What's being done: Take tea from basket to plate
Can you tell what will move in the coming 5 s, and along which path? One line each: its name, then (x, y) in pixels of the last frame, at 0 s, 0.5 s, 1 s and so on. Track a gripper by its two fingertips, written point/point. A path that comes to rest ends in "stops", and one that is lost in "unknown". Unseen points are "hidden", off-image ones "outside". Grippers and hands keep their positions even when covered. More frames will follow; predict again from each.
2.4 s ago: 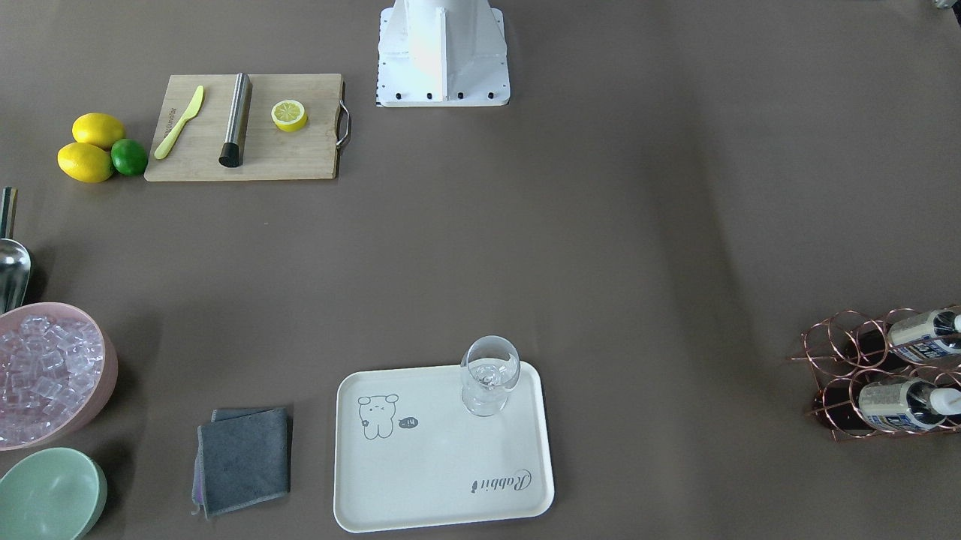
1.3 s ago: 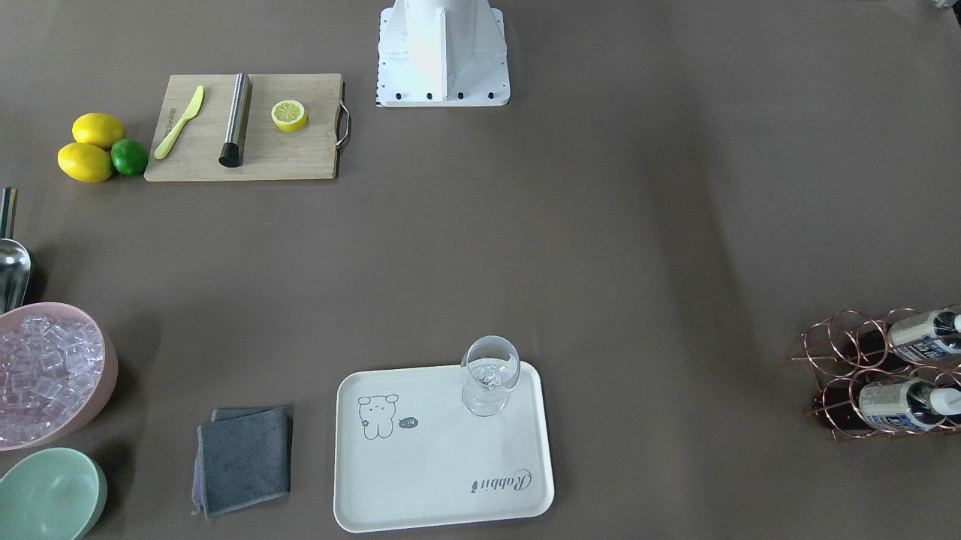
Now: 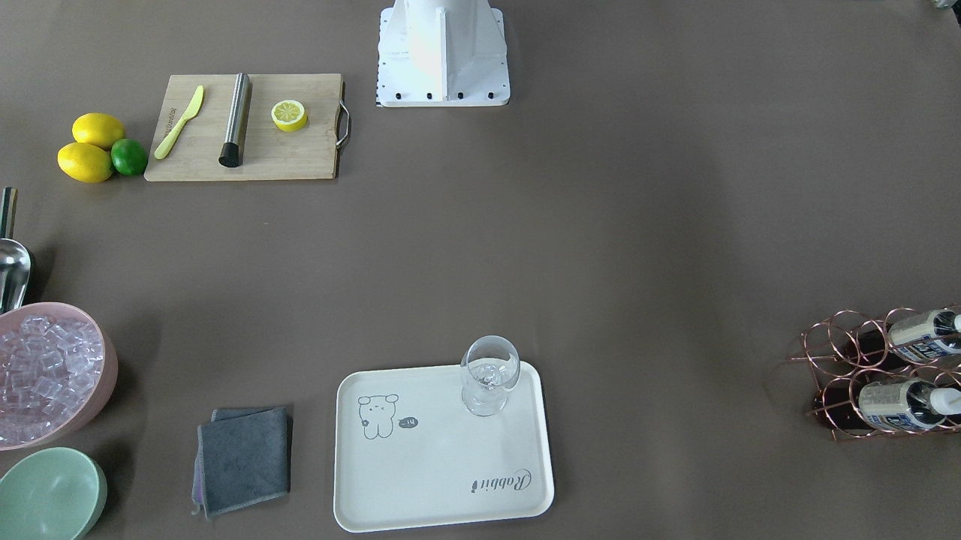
copper wire basket: (898, 372) (898, 372) (898, 372) (898, 372) (898, 372) (898, 372) (898, 372) (898, 372) (899, 373) (899, 375) (841, 335)
tea bottle with white cap: (889, 403) (889, 403) (889, 403) (889, 403) (889, 403) (889, 403) (889, 403) (889, 405) (890, 406) (890, 408) (817, 369)
tea bottle with white cap: (905, 341) (905, 341) (905, 341) (905, 341) (905, 341) (905, 341) (905, 341) (905, 341) (907, 342) (908, 343) (848, 302)

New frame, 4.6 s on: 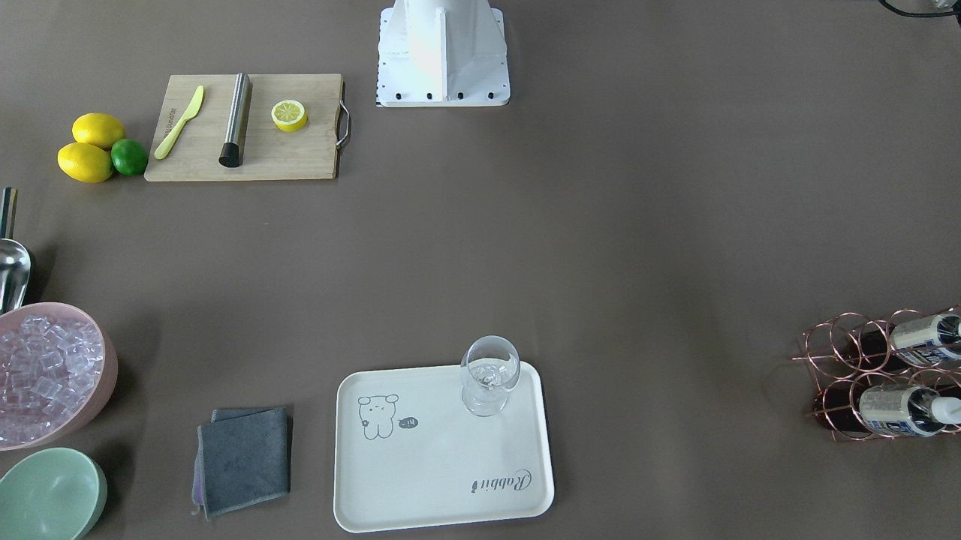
copper wire basket: (899, 375) (833, 329) (766, 283) (694, 246) (609, 227) (524, 208) (473, 197) (482, 198) (491, 199) (488, 196) (479, 190)
tea bottle with white cap: (890, 408) (808, 363) (725, 319) (641, 280) (553, 255) (466, 230) (415, 217) (425, 224) (435, 230) (432, 227) (422, 218)
tea bottle with white cap: (908, 343) (840, 296) (772, 248) (698, 211) (613, 194) (527, 177) (475, 167) (482, 169) (489, 170) (485, 168) (477, 165)
tea bottle with white cap: hidden hidden hidden (781, 276) (688, 258) (595, 240) (540, 227) (550, 225) (560, 223) (554, 219) (541, 216)
robot's left gripper: outside outside (939, 221)/(951, 239) (777, 172)/(785, 190) (625, 137)/(628, 154) (543, 113)/(544, 129) (502, 105)/(503, 119) (543, 85)/(546, 100) (517, 111)/(520, 127) (485, 128)/(487, 144) (467, 123)/(469, 139)

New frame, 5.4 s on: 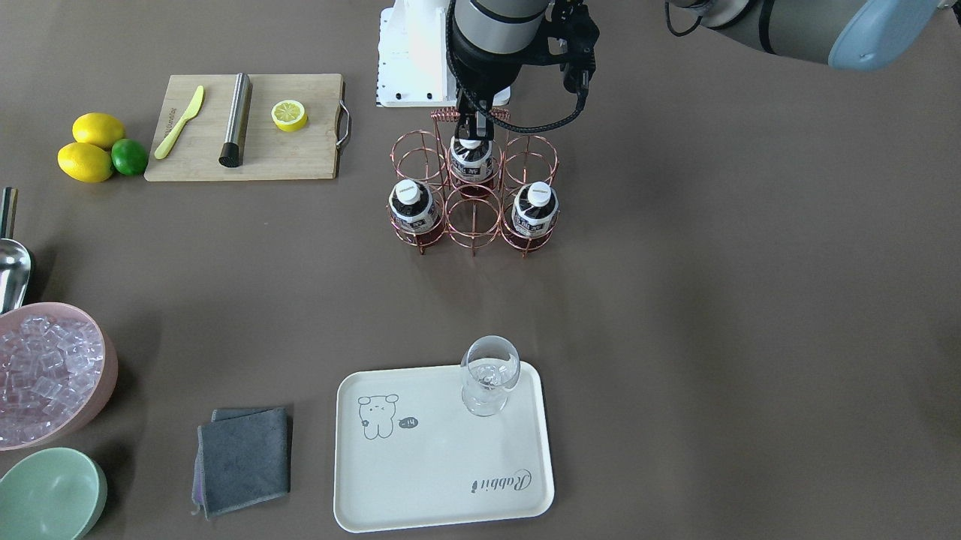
copper wire basket: (473, 186) (464, 196) stops
robot's right gripper: outside outside outside (104, 186)/(38, 234) (195, 158)/(139, 211) (278, 129)/(231, 186) (362, 140)/(320, 193) (395, 154)/(356, 203) (407, 159)/(370, 207) (412, 161)/(378, 205) (412, 166)/(380, 208)

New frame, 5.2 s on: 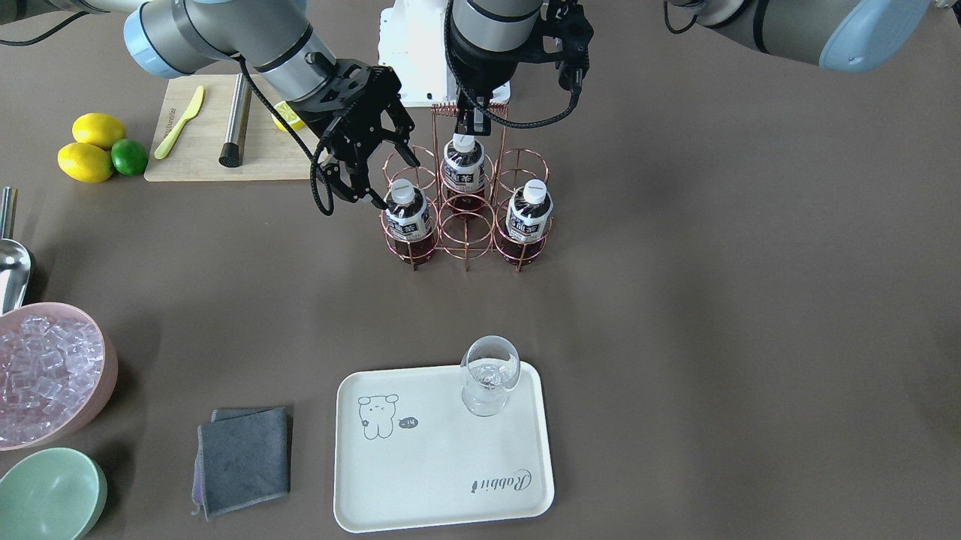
tea bottle with white cap: (407, 220) (407, 220) (407, 219) (408, 217) (408, 215) (406, 208) (404, 202) (404, 195) (400, 187) (395, 179) (373, 198)
robot's right gripper: (413, 168)/(383, 208) (418, 178)/(391, 213) (418, 182)/(395, 213) (412, 190)/(399, 207) (413, 184)/(400, 202) (414, 176)/(402, 193) (407, 169)/(394, 187) (404, 162)/(391, 181) (406, 150)/(393, 169) (399, 134)/(385, 155) (370, 126)/(353, 150)

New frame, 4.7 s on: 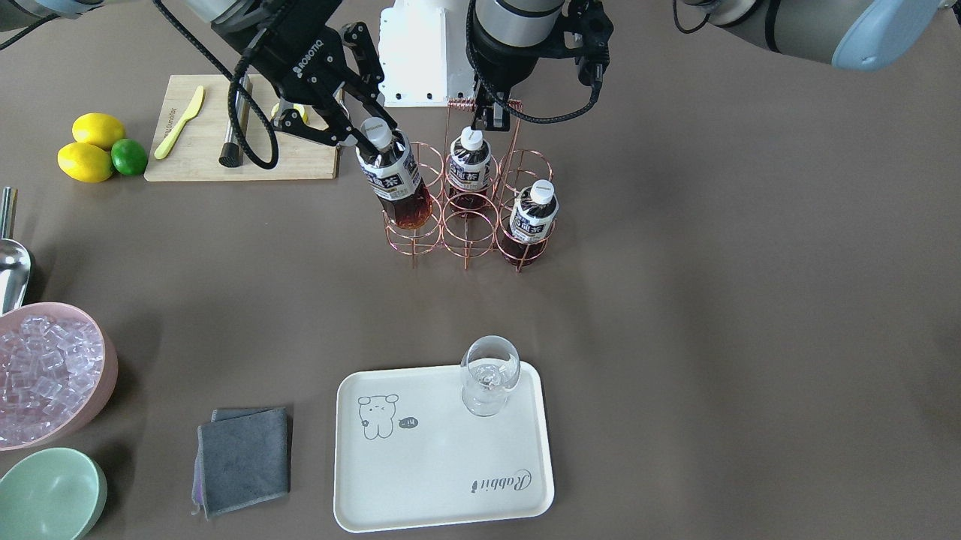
copper wire basket: (470, 197) (470, 197) (479, 197) (503, 199) (532, 200) (585, 198) (685, 204) (764, 213) (794, 229) (817, 248) (833, 271)
tea bottle with white cap: (393, 175) (360, 212) (340, 266) (341, 348) (352, 417) (384, 442) (391, 446) stops
tea bottle with white cap: (470, 168) (470, 168) (480, 169) (505, 170) (535, 171) (591, 171) (693, 180) (773, 189) (804, 199) (830, 215) (850, 237)
tea bottle with white cap: (530, 220) (530, 220) (541, 222) (569, 225) (601, 229) (654, 235) (752, 248) (830, 260) (860, 270) (884, 286) (900, 310)
robot's left gripper: (477, 115)/(478, 130) (477, 114)/(478, 129) (478, 114)/(479, 130) (503, 117)/(505, 133) (568, 106)/(570, 122) (645, 109)/(647, 126) (747, 116)/(747, 134) (873, 127)/(871, 144) (925, 142)/(922, 158) outside outside
robot's right gripper: (390, 130)/(375, 152) (354, 139)/(334, 163) (317, 221)/(291, 247) (327, 324)/(297, 348) (338, 414)/(304, 433) (390, 437)/(359, 451) (424, 430)/(395, 443) (400, 446)/(372, 458) (405, 444)/(379, 456) (403, 436)/(377, 448) (402, 427)/(376, 438)

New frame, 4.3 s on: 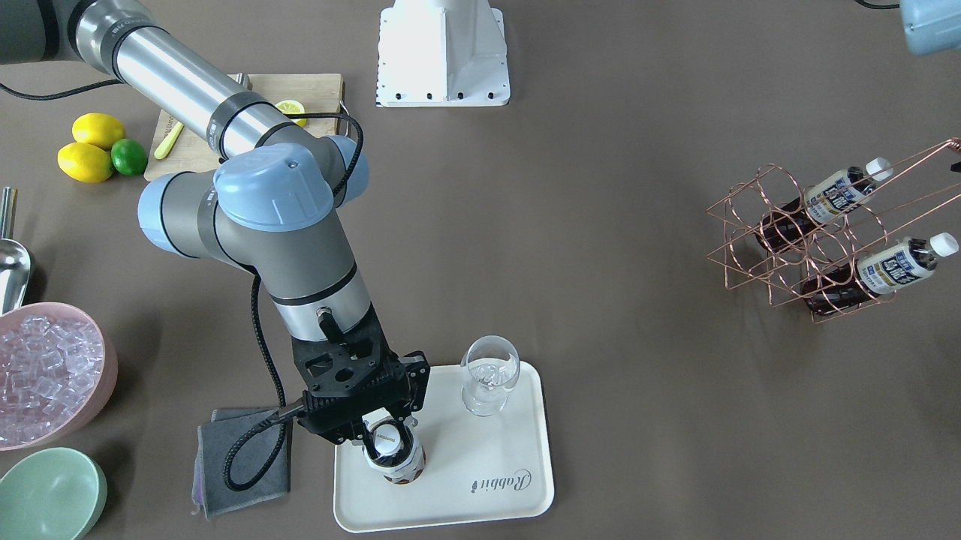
copper wire basket: (811, 239) (826, 262) (842, 285) (861, 295) (878, 302) (890, 304) (899, 310) (902, 319) (904, 327) stops
tea bottle with white cap: (821, 206) (842, 228) (862, 250) (884, 265) (904, 275) (918, 278) (927, 283) (929, 288) stops
tea bottle with white cap: (877, 276) (893, 300) (909, 324) (933, 336) (953, 345) (958, 349) (959, 355) (959, 361) stops
robot's left gripper: (953, 148)/(950, 164) outside outside outside outside outside outside outside outside outside outside
robot's right gripper: (402, 440)/(376, 452) (404, 430)/(378, 442) (401, 425)/(376, 437) (403, 425)/(377, 436) (413, 418)/(367, 438) (432, 393)/(358, 428) (391, 349)/(309, 389) (300, 302)/(222, 340) (170, 262)/(95, 296) (39, 253)/outside outside

